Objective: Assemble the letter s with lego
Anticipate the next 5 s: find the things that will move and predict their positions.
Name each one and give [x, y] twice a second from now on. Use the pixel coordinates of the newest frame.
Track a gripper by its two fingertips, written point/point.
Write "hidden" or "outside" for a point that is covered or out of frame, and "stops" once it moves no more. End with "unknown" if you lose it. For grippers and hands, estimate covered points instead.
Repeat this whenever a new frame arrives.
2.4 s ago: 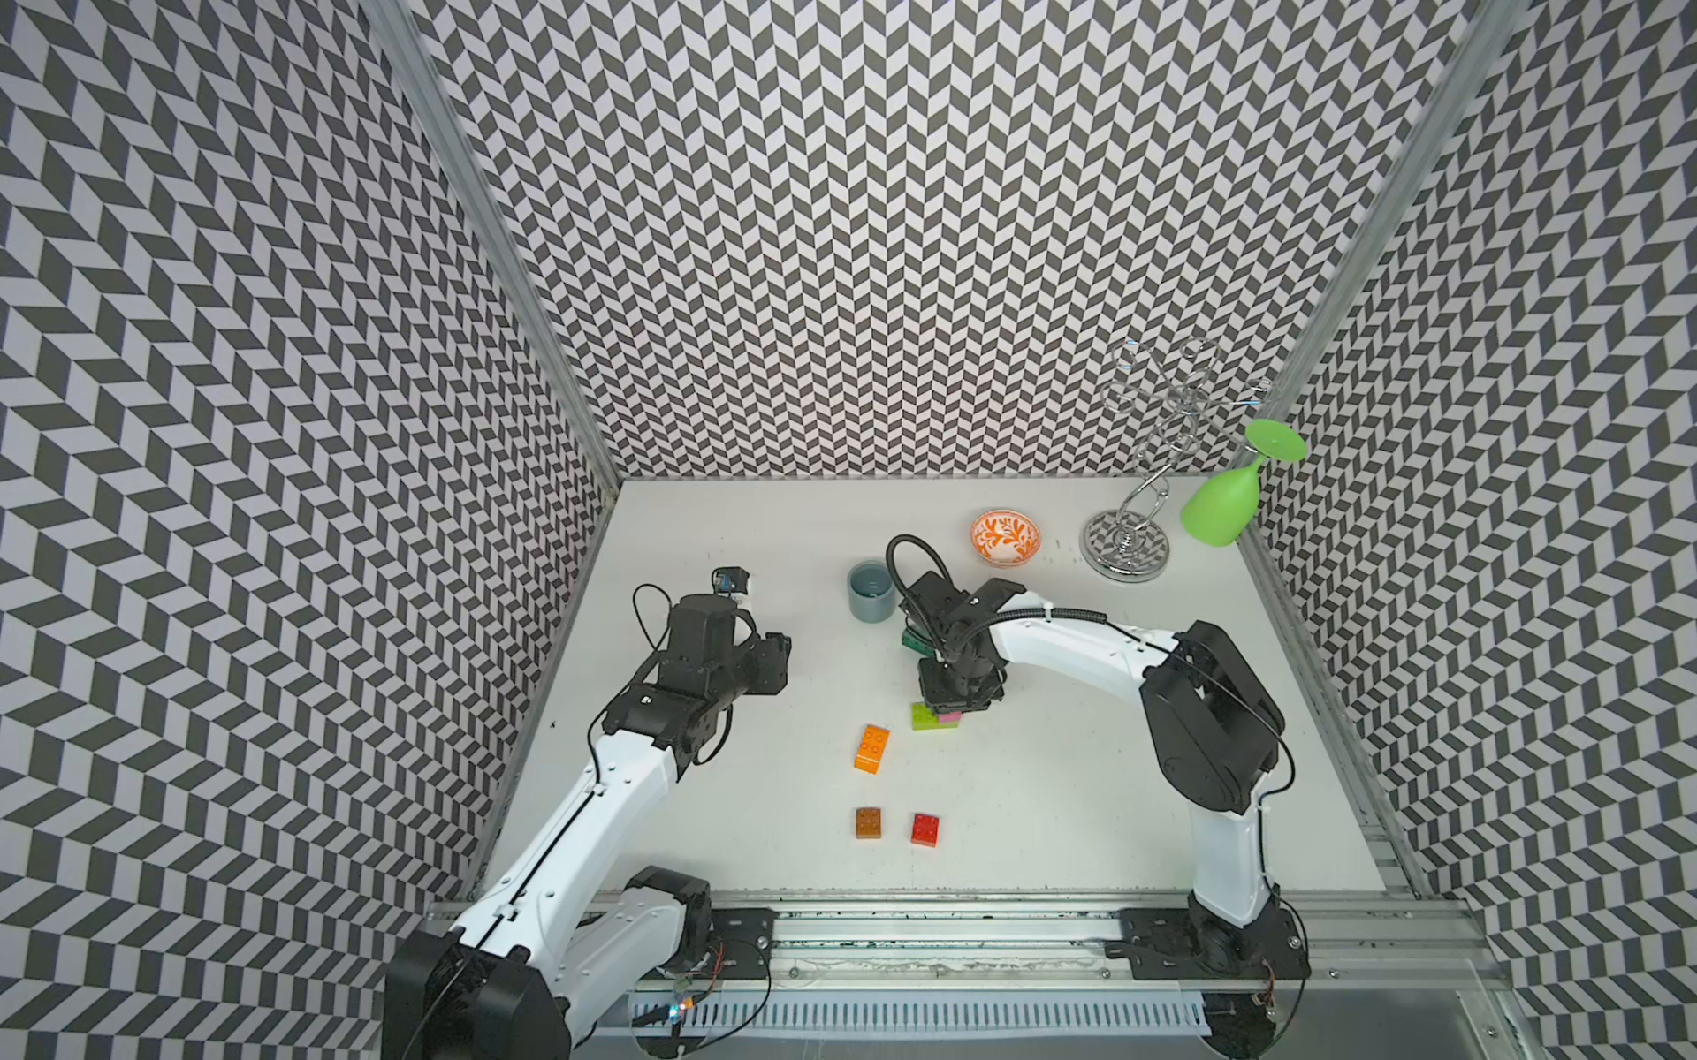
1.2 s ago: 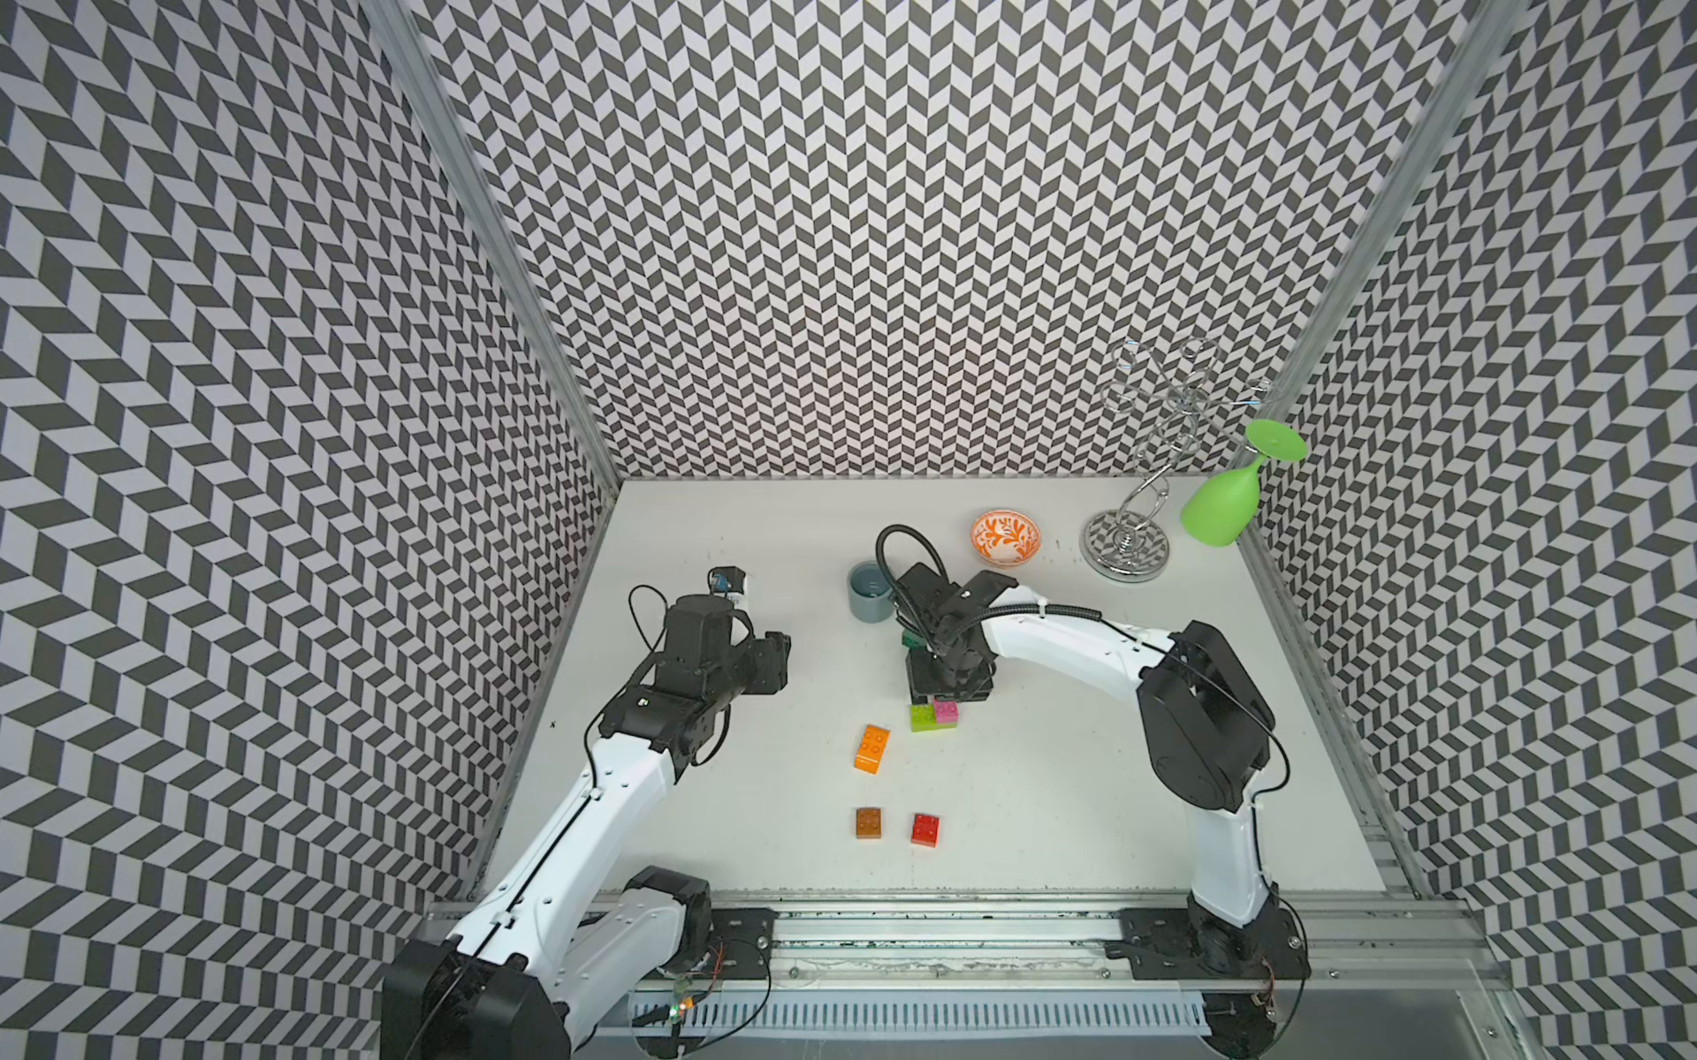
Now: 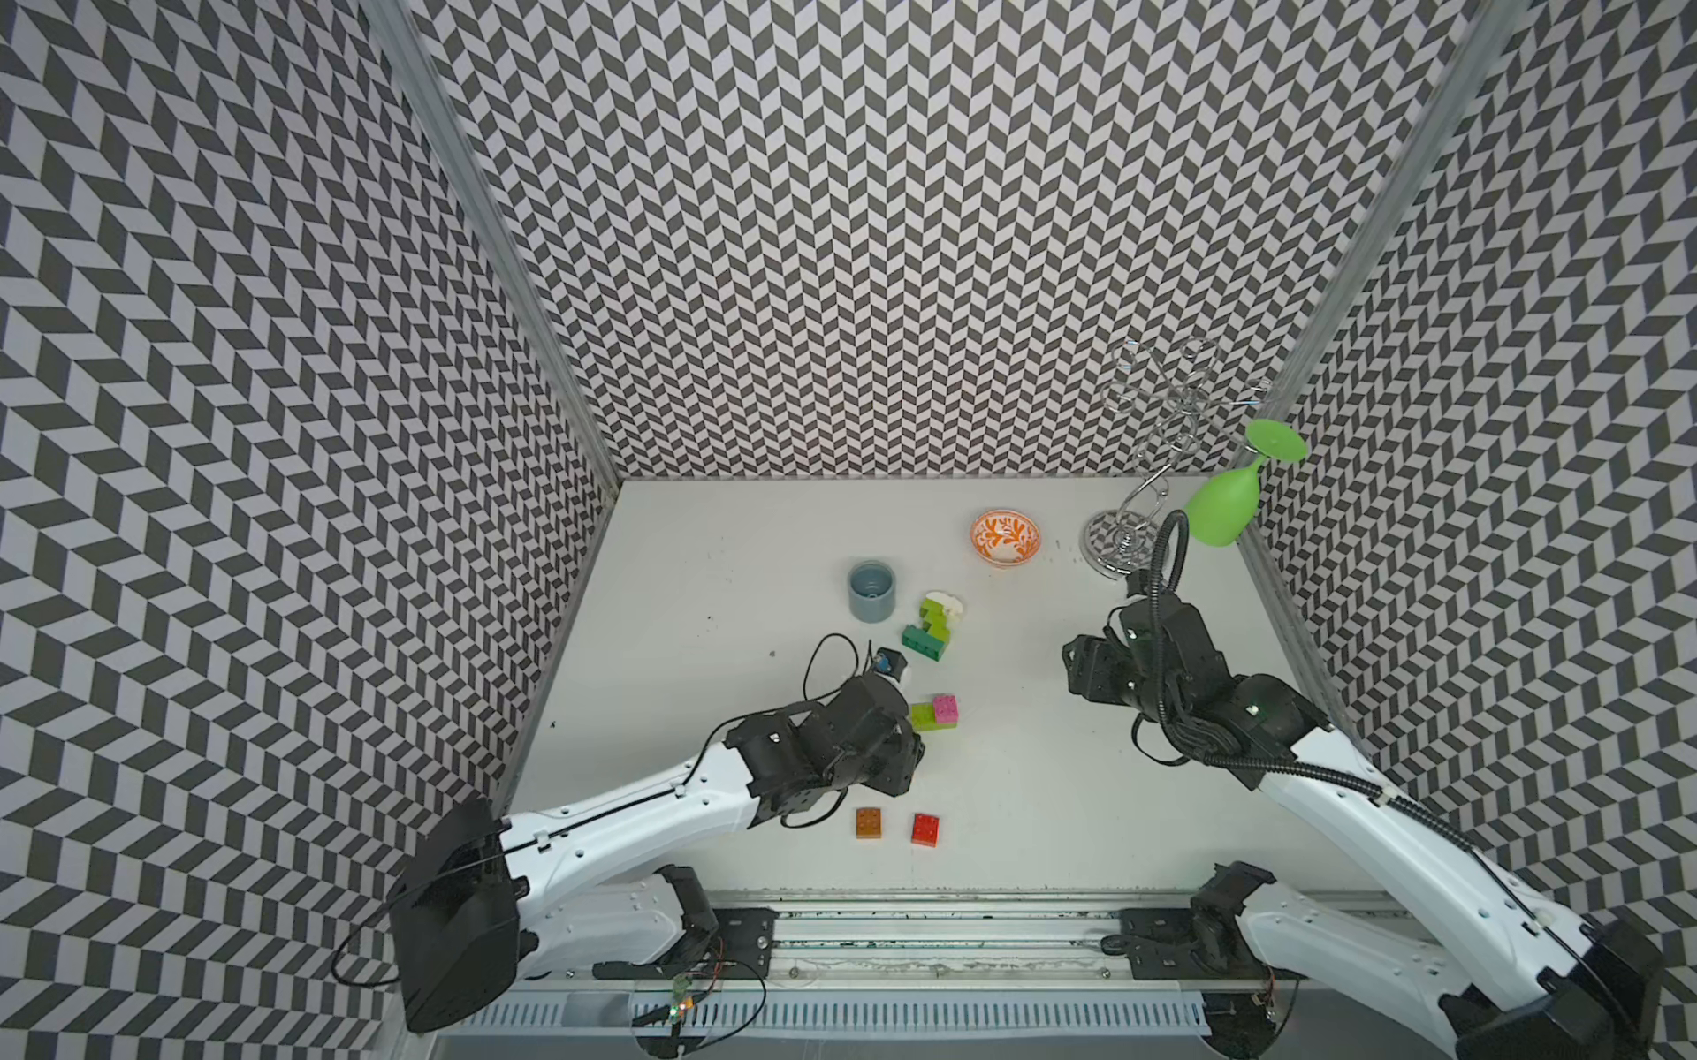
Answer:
small red lego brick: [925, 829] hidden hidden hidden hidden hidden hidden hidden hidden [933, 755] hidden
robot's left gripper: [886, 738]/[922, 751] [928, 813]/[971, 838] [919, 802]/[967, 827] [907, 826]/[952, 835] [906, 848]/[947, 852] [919, 823]/[943, 831] [922, 755]/[933, 776] [922, 751]/[928, 773] [921, 732]/[929, 769] [792, 601]/[832, 620] [693, 630]/[736, 625]
robot's right gripper: [1067, 650]/[1116, 655] [1070, 649]/[1118, 654] [1069, 652]/[1117, 657] [1063, 653]/[1110, 656] [1060, 653]/[1106, 655] [1057, 655]/[1101, 657] [1060, 657]/[1104, 658] [1062, 658]/[1106, 658] [1056, 659]/[1109, 660] [963, 714]/[1011, 715] [859, 783]/[912, 787]

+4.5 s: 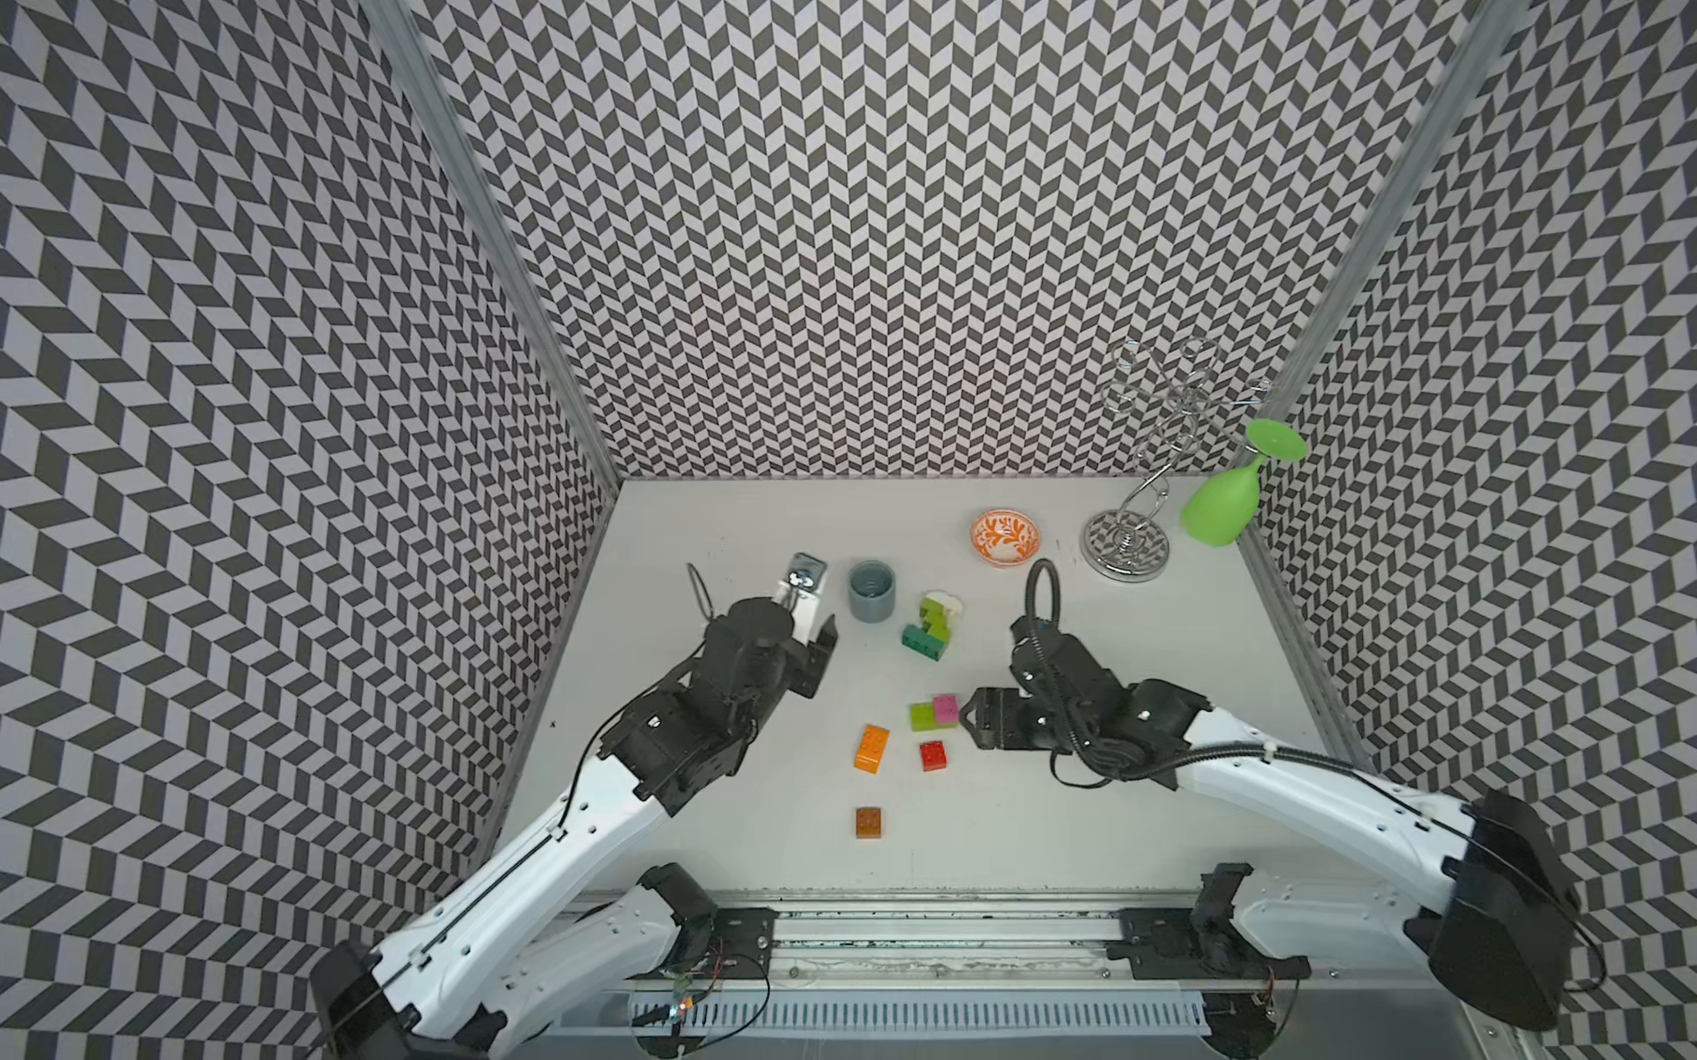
small brown lego brick: [867, 821] [867, 821] [867, 821] hidden hidden hidden hidden hidden [925, 753] stops
robot's left gripper: [792, 601]/[832, 620] [693, 630]/[736, 625] stops
robot's right gripper: [963, 714]/[1011, 715] [859, 783]/[912, 787] [839, 818]/[891, 819] [846, 818]/[881, 817] [851, 819]/[879, 817] [866, 794]/[885, 791] [909, 732]/[927, 728] [910, 740]/[928, 736] stops

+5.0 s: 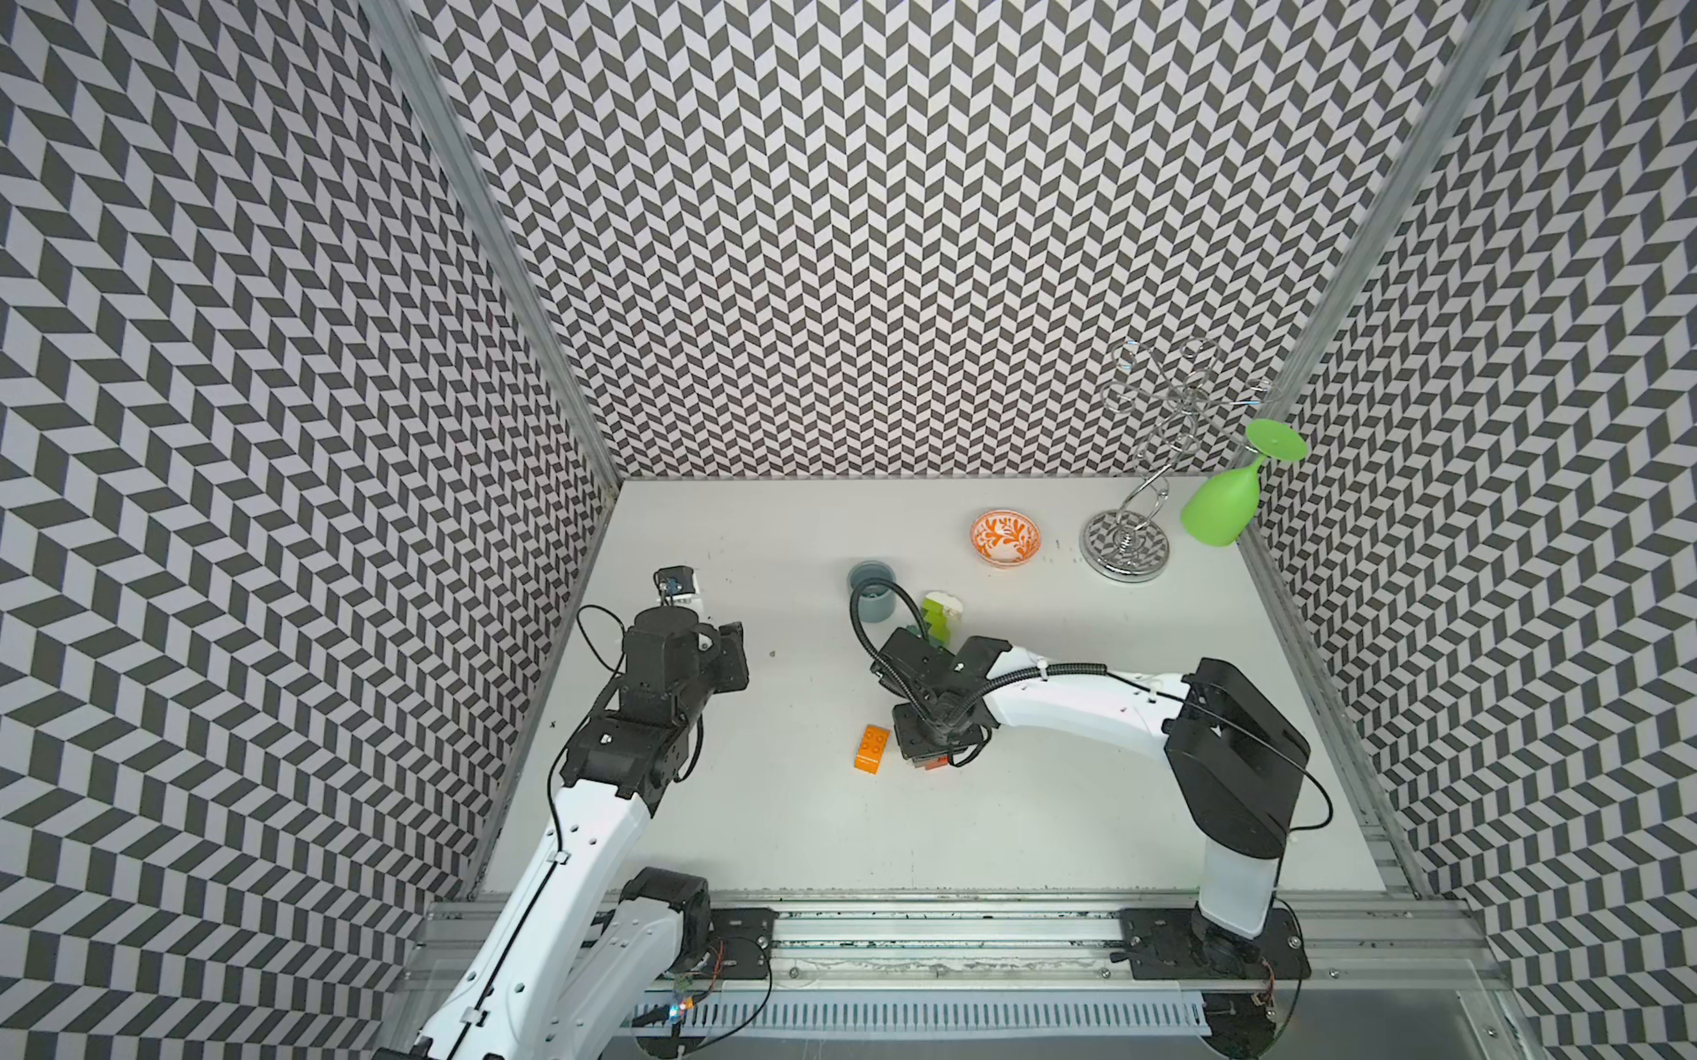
robot's right gripper: [914, 745]/[932, 741] [913, 745]/[930, 742] [921, 754]/[939, 754] [913, 762]/[948, 763] [916, 712]/[954, 686] [976, 788]/[974, 738] [965, 793]/[959, 741] [951, 795]/[944, 749] [946, 792]/[941, 756] [947, 789]/[943, 763] [929, 735]/[926, 713]

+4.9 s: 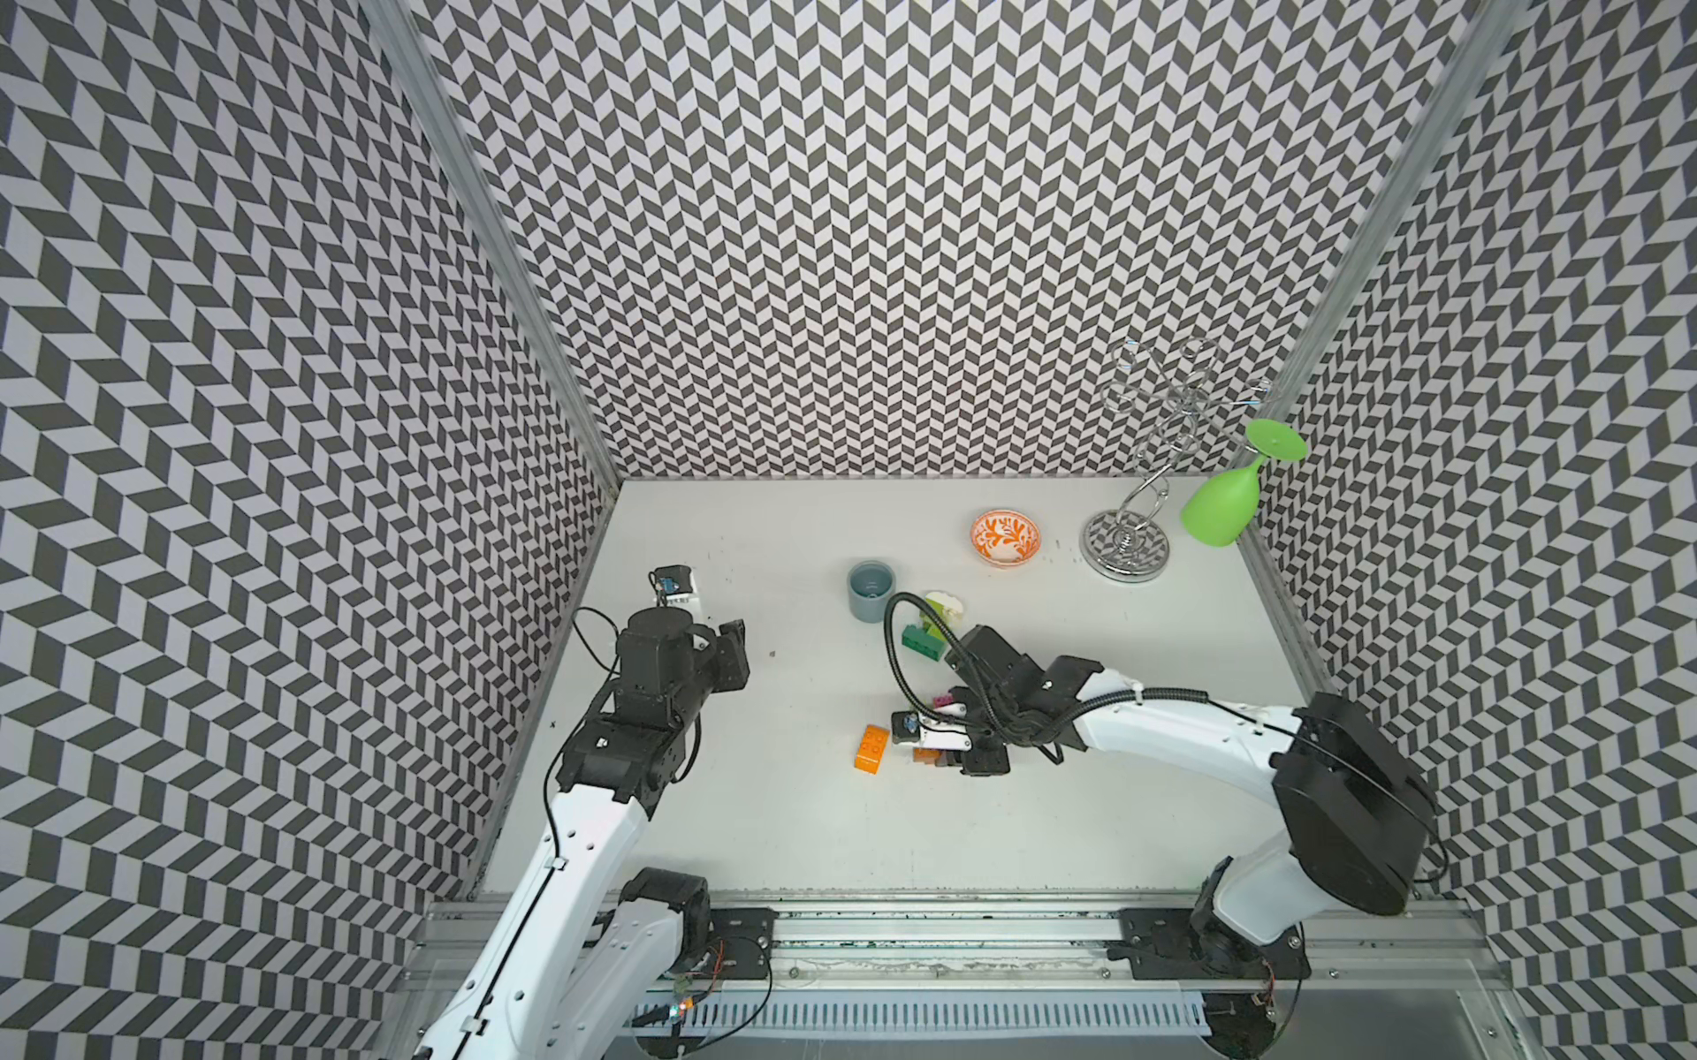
small red lego brick: [939, 755] [931, 689] stops
small brown lego brick: [925, 753] [917, 686] stops
robot's left gripper: [702, 630]/[739, 624] [702, 630]/[739, 625] [702, 630]/[739, 625] [702, 630]/[740, 625] [702, 630]/[740, 625] [702, 629]/[739, 625] [702, 629]/[739, 624] [702, 629]/[739, 624] [701, 629]/[739, 624] [713, 630]/[748, 627] [842, 691]/[879, 707]
robot's right gripper: [938, 759]/[935, 738] [928, 695]/[925, 675] [940, 706]/[937, 687] [940, 714]/[936, 695] [938, 713]/[934, 694] [938, 713]/[935, 694] [937, 713]/[935, 694] [940, 712]/[938, 689] [945, 717]/[945, 680] [980, 595]/[1035, 548] [1044, 572]/[1114, 555]

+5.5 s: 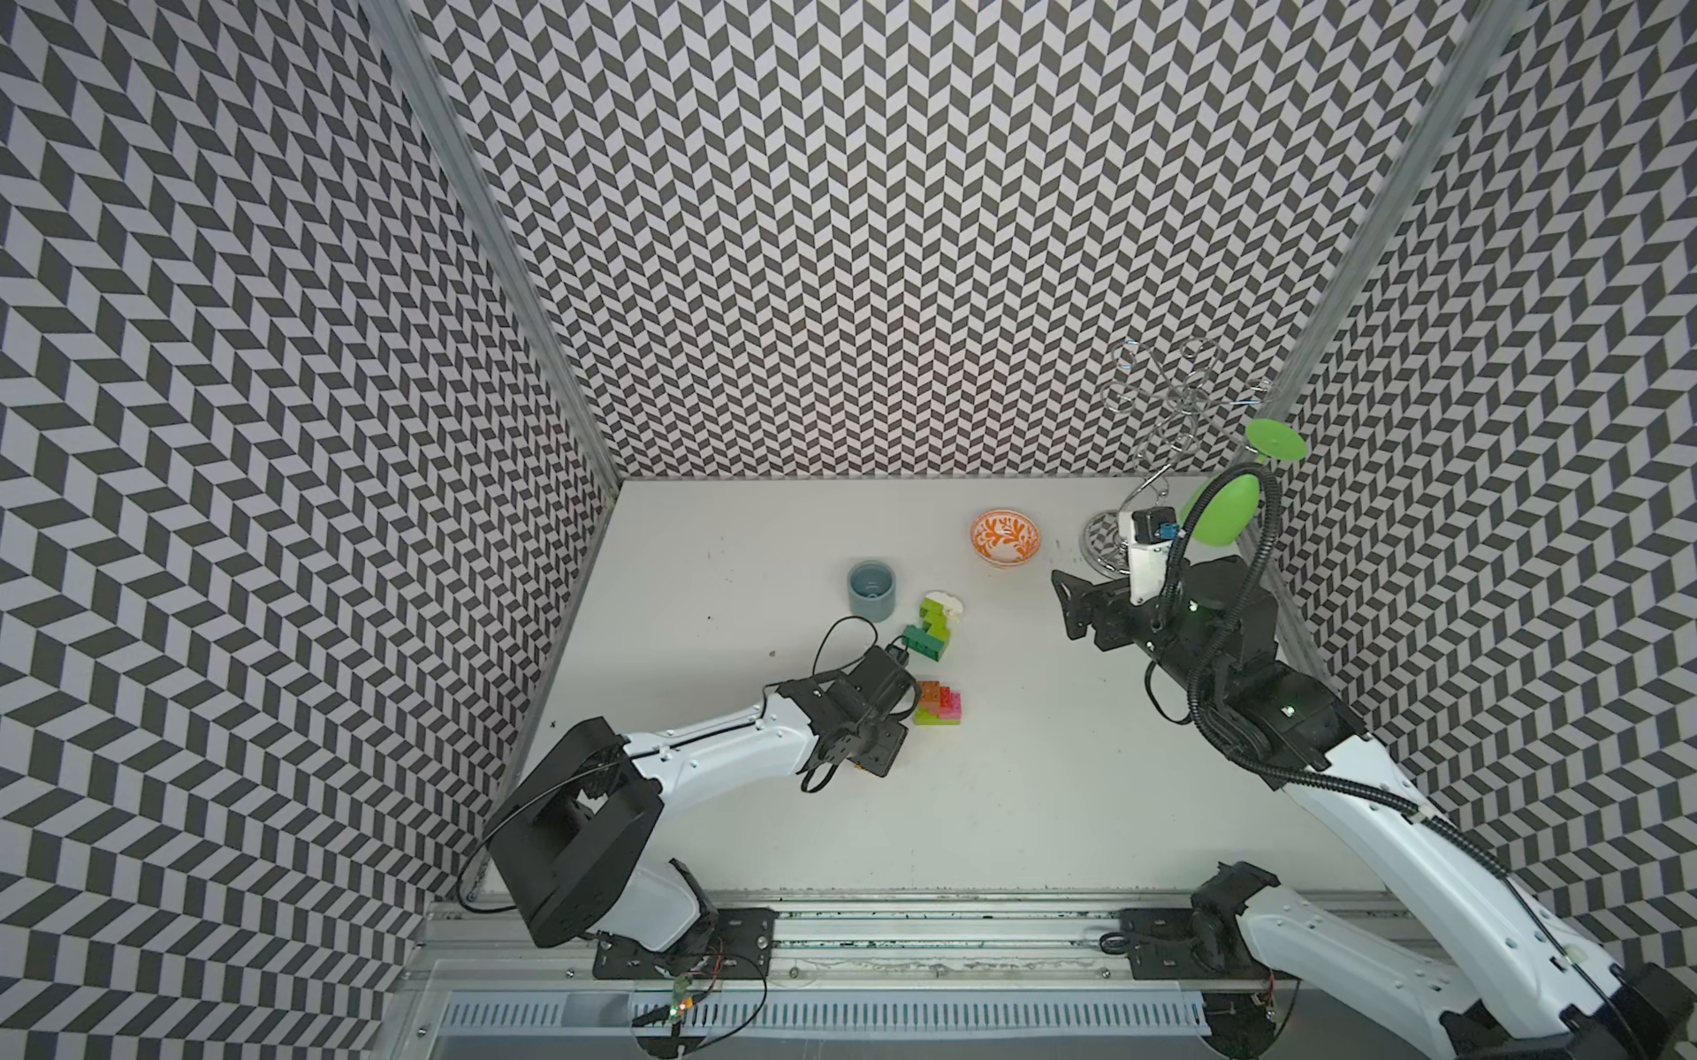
robot's left gripper: [854, 724]/[891, 745] [861, 737]/[881, 748] [876, 726]/[895, 738] [927, 765]/[937, 789] [934, 805]/[935, 831] [936, 773]/[938, 814] [857, 617]/[895, 648] [825, 618]/[864, 635] stops
robot's right gripper: [1055, 573]/[1123, 557] [1056, 576]/[1118, 559] [1056, 594]/[1107, 572] [1061, 634]/[1106, 591] [1055, 657]/[1097, 607] [1041, 684]/[1079, 623] [963, 848]/[973, 778] [956, 858]/[964, 798] [943, 854]/[951, 797] [942, 846]/[949, 798] [938, 840]/[943, 801]

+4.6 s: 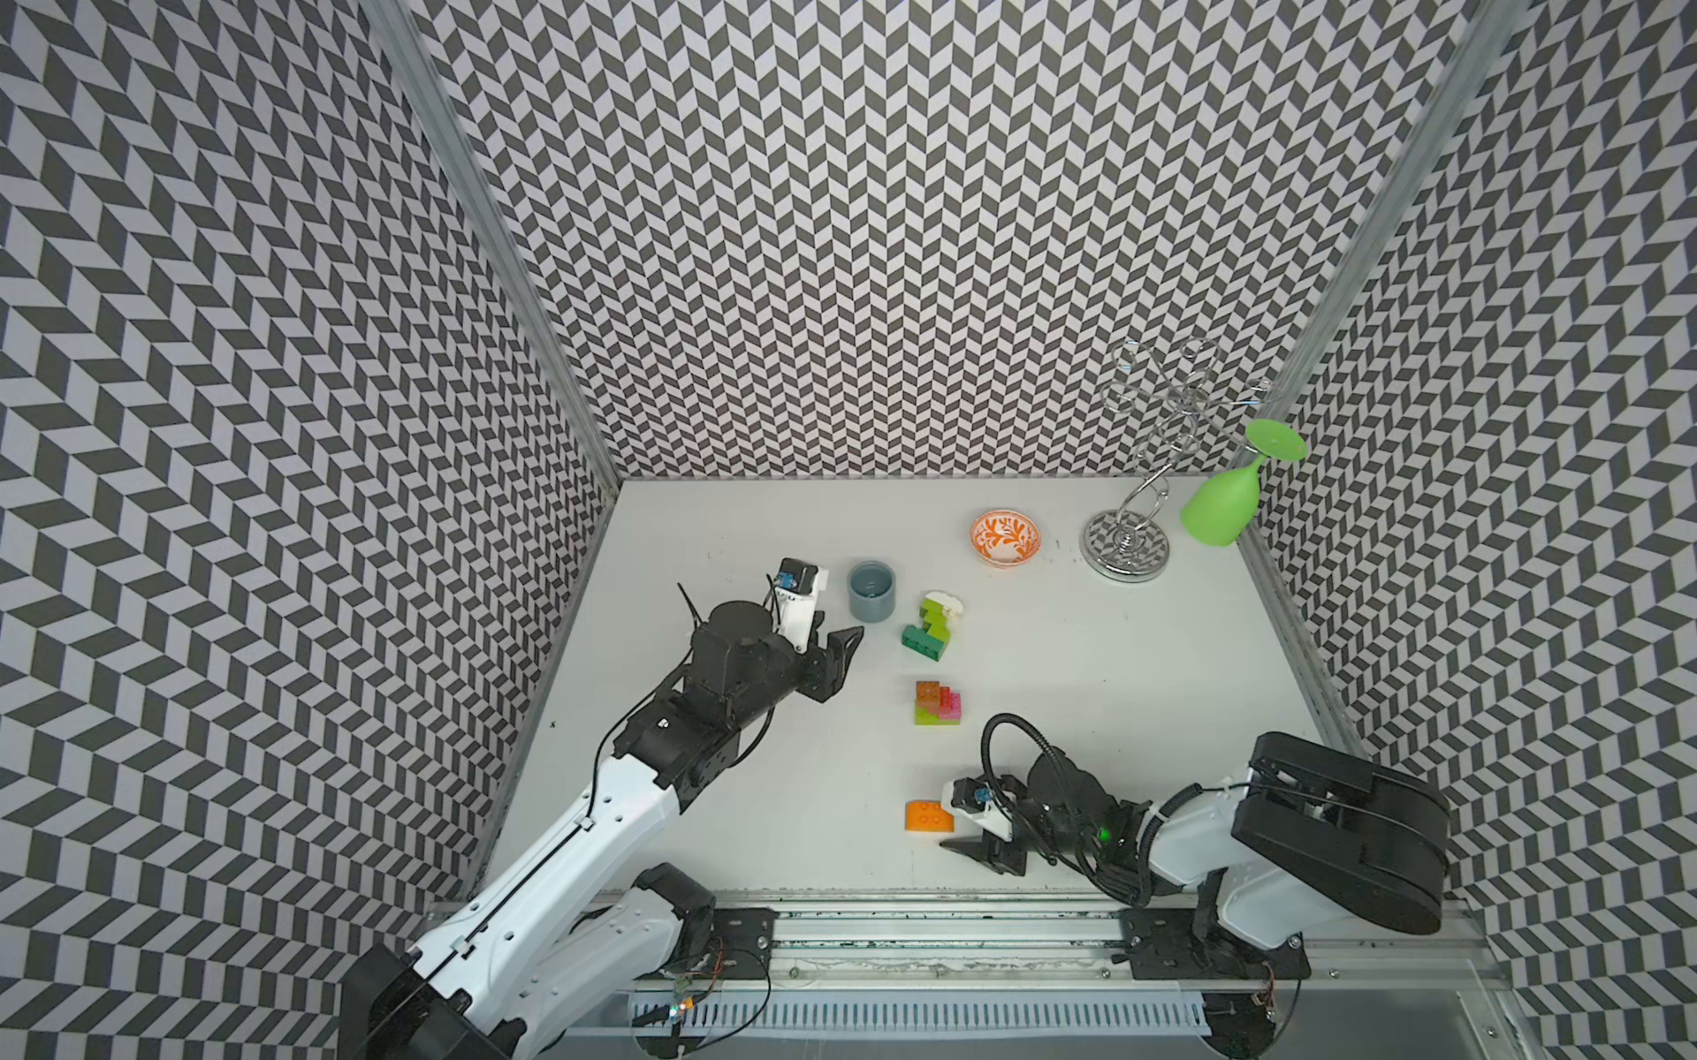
long orange lego brick: [928, 816] [928, 816] [928, 816] [923, 782] [938, 700] [968, 660] [955, 679] [947, 688] stops
robot's left gripper: [825, 616]/[862, 631] [824, 616]/[861, 631] [822, 616]/[858, 630] [823, 615]/[860, 629] [862, 640]/[891, 646] [871, 668]/[906, 677] [879, 708]/[918, 713] [900, 719]/[926, 712] [907, 707]/[926, 689] stops
robot's right gripper: [943, 844]/[949, 799] [937, 839]/[941, 802] [939, 837]/[944, 801] [941, 824]/[944, 802] [957, 678]/[965, 656] [979, 673]/[983, 653] [969, 688]/[970, 668] [962, 697]/[962, 677] stops

